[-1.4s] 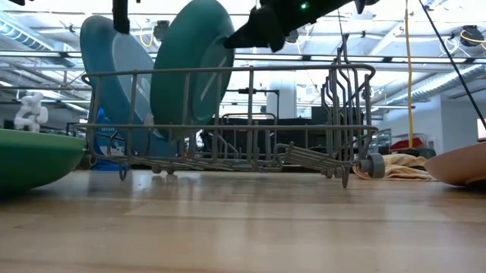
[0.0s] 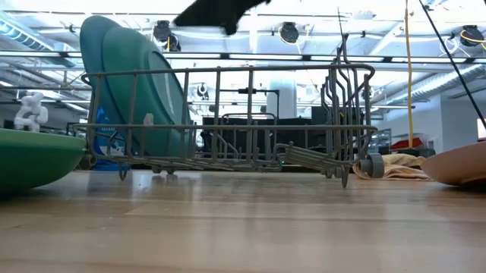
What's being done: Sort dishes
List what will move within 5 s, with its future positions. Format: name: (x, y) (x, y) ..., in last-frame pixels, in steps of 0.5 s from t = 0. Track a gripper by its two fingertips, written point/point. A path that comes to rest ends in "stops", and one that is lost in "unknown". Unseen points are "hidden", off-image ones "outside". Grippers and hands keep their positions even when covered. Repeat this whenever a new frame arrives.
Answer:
robot's right gripper: (178, 22)/(179, 21) outside outside outside outside stops

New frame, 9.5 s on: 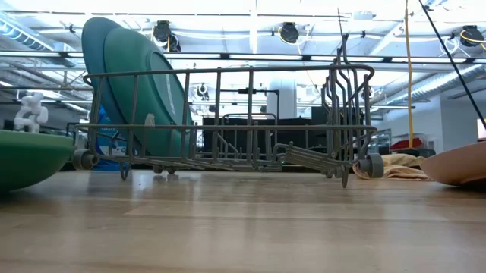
light green plate: (8, 146) (11, 118) (32, 80) (39, 74) (46, 69) (59, 62) (65, 43) (62, 34) (57, 39) (49, 34) (68, 18)
dark green plate: (8, 163) (9, 165) (17, 166) (19, 166) (22, 167) (28, 168) stops
robot's right gripper: outside outside outside outside (88, 17)/outside (67, 64)/(65, 59) (47, 28)/(45, 25) outside outside outside outside

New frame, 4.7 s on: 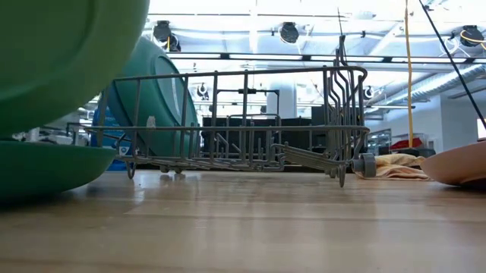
teal plate: (156, 98) (156, 98) (156, 98) (156, 98) (156, 98) (156, 98) (154, 98) (149, 99) stops
light green plate: (42, 23) (86, 15) (129, 6) (170, 3) (206, 7) (221, 27) (209, 61) (206, 74) (203, 78) stops
gray wire dish rack: (229, 123) (229, 123) (229, 123) (229, 123) (229, 123) (229, 123) (227, 123) (220, 123) (215, 123) stops
blue plate: (137, 93) (137, 93) (137, 93) (137, 93) (137, 93) (137, 93) (135, 93) (131, 94) stops
robot's left gripper: outside outside outside outside outside outside (195, 24)/(195, 24) (195, 34)/(195, 34) stops
robot's right gripper: outside outside outside outside outside outside outside outside outside outside (217, 55)/(224, 57)

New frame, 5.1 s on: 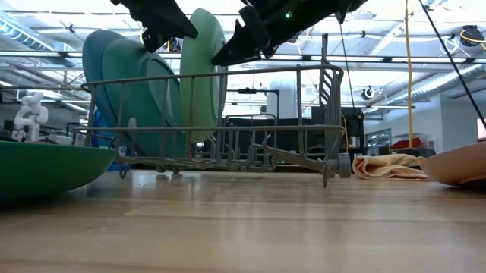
light green plate: (203, 76) (194, 77) (174, 63) (170, 62) (175, 72) (168, 85) (160, 99) stops
robot's left gripper: (196, 35)/(196, 35) (193, 28)/(191, 15) outside outside (175, 10)/outside (181, 8)/outside (182, 15)/(186, 3) outside outside outside outside
robot's right gripper: (213, 59)/(221, 60) (205, 58)/(212, 61) (198, 65)/(206, 67) (197, 64)/(206, 67) (202, 67)/(214, 72) (210, 77)/(222, 82) (206, 72)/(217, 76) (210, 5)/(218, 13) outside outside outside

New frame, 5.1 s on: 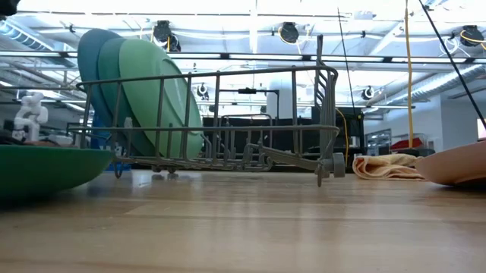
teal plate: (141, 99) (141, 99) (141, 99) (141, 99) (142, 99) (143, 100) (141, 101) (130, 101) (119, 100) (115, 100) (115, 100)
light green plate: (162, 99) (162, 99) (162, 99) (162, 99) (160, 100) (159, 101) (155, 102) (145, 102) (135, 102) stops
dark green plate: (29, 170) (57, 80) (169, 13) (222, 25) (225, 49) (220, 70) (213, 82) (202, 79) (191, 76) (185, 79) (184, 81)
gray wire dish rack: (207, 123) (207, 123) (207, 123) (207, 123) (207, 123) (206, 123) (202, 124) (189, 125) (177, 126) (172, 126) (172, 126)
blue plate: (123, 94) (123, 94) (123, 94) (123, 94) (124, 95) (125, 96) (123, 96) (112, 96) (100, 95) (96, 95) (96, 95)
robot's left gripper: outside outside outside outside outside (217, 21)/(217, 21) (216, 26)/(216, 26) (213, 17)/(215, 5) outside outside outside
robot's right gripper: outside outside outside outside outside outside (226, 58)/(234, 54) (219, 59)/(228, 55) (215, 71)/(224, 68) (211, 62)/(220, 59) (219, 73)/(228, 69)

